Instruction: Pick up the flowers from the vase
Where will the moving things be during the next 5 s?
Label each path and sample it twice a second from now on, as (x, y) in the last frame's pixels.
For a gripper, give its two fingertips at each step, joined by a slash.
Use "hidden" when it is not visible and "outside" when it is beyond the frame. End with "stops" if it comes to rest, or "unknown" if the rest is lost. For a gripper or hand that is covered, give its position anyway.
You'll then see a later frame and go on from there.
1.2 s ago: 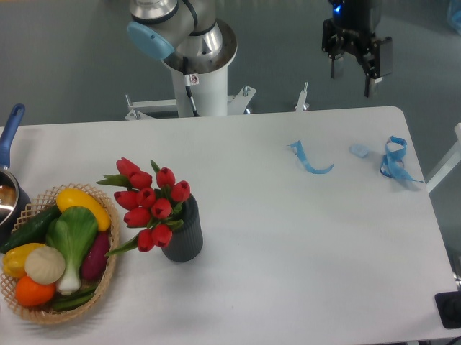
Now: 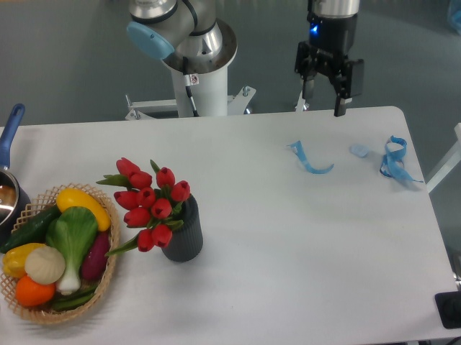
red tulip bouquet: (151, 206) (151, 206) (151, 206) (151, 206) (151, 206) (150, 206) (150, 207) (152, 204) (148, 182) (154, 147) (165, 127)
gripper: (339, 114)/(309, 98) (301, 138)/(263, 121) (253, 169)/(217, 147) (217, 187)/(185, 160) (187, 208)/(161, 178) (175, 220)/(150, 189) (167, 222)/(155, 206) (174, 219)/(167, 211) (160, 199)/(151, 190) (156, 172)/(145, 163) (208, 144)/(193, 137)

